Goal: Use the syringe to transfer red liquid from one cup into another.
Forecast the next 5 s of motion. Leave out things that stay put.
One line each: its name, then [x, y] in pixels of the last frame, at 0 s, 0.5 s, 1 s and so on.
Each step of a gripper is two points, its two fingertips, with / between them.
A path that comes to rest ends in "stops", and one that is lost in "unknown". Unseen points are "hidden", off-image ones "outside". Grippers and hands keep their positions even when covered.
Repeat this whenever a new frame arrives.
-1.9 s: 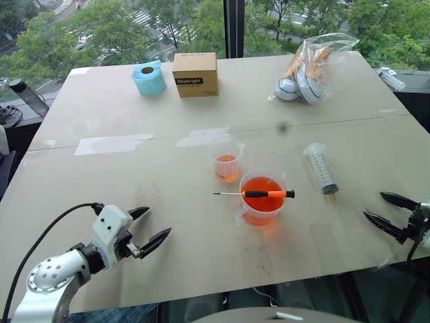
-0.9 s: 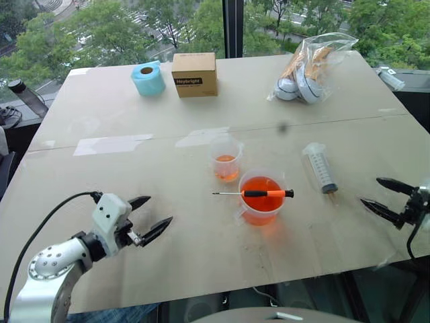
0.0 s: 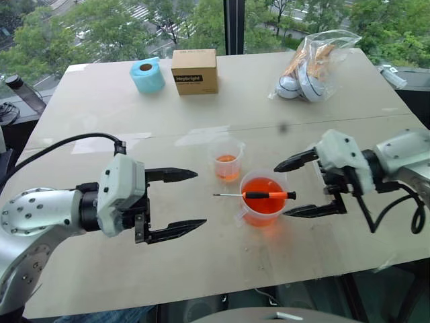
orange and black screwdriver: [258, 194] [259, 194] [305, 126] [338, 123] hidden hidden hidden hidden [359, 133] hidden [359, 133]
clear plastic syringe: [322, 172] [322, 172] [322, 172] [322, 172] [324, 172] [325, 172] [323, 164] [315, 138] [307, 113] [282, 128] [269, 155]
left gripper: [198, 175]/[207, 220] [197, 177]/[206, 222] [213, 148]/[227, 194] [222, 134]/[240, 174] [222, 131]/[241, 168] [221, 133]/[239, 169] [221, 130]/[240, 166] [221, 117]/[241, 154] [220, 104]/[243, 141] [240, 73]/[249, 118] [262, 103]/[257, 154]
right gripper: [273, 170]/[282, 213] [267, 188]/[269, 196] [312, 127]/[311, 132] [341, 126]/[337, 131] [335, 139]/[322, 148] [322, 145]/[305, 155] [320, 138]/[304, 148] [311, 114]/[296, 124] [302, 90]/[288, 101] [286, 104]/[266, 121] [273, 137]/[255, 156]

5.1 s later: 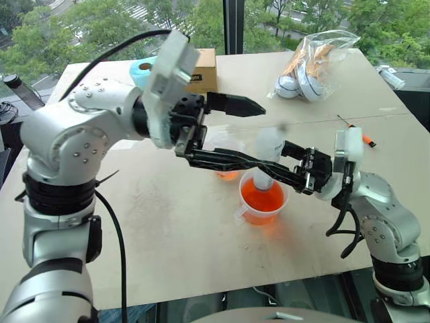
clear plastic syringe: [267, 160] [265, 161] [267, 161] [270, 155] [269, 155] [268, 159] [259, 152] [241, 118] [226, 93] [218, 105] [218, 106]
left gripper: [266, 112]/[259, 164] [273, 127]/[270, 169] [273, 131]/[273, 154] [282, 121]/[282, 145] [282, 119]/[282, 143] [275, 93]/[277, 129] [253, 52]/[260, 101] [214, 44]/[227, 87] [181, 36]/[200, 73] [210, 42]/[226, 76] [224, 61]/[230, 77]
right gripper: [271, 144]/[254, 162] [269, 145]/[254, 164] [270, 145]/[253, 163] [274, 143]/[256, 159] [273, 145]/[255, 160] [271, 148]/[253, 164] [263, 138]/[245, 155] [244, 105]/[227, 119] [228, 79]/[212, 93] [218, 92]/[204, 107] [216, 94]/[202, 109]

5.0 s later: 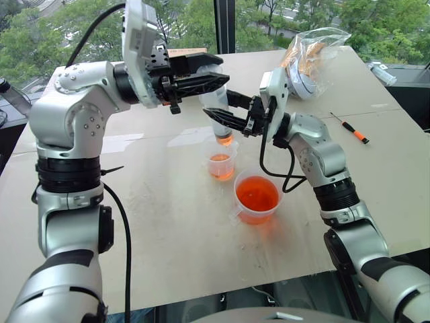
clear plastic syringe: [218, 106] [215, 113] [214, 114] [216, 100] [215, 95] [215, 101] [216, 109] [217, 109] [220, 99] [254, 107] [297, 142]
left gripper: [224, 61]/[230, 77] [225, 73]/[230, 90] [224, 77]/[232, 96] [221, 65]/[237, 96] [218, 38]/[232, 69] [218, 21]/[229, 49] [223, 43]/[233, 68] [216, 39]/[227, 61] [176, 7]/[191, 10] [161, 47]/[178, 52] [152, 126]/[172, 139]
right gripper: [216, 94]/[202, 109] [215, 99]/[201, 113] [215, 99]/[201, 112] [219, 83]/[204, 99] [218, 78]/[201, 94] [217, 85]/[200, 99] [218, 94]/[202, 108] [219, 93]/[204, 106] [224, 81]/[207, 93] [263, 85]/[246, 99] [312, 118]/[297, 134]

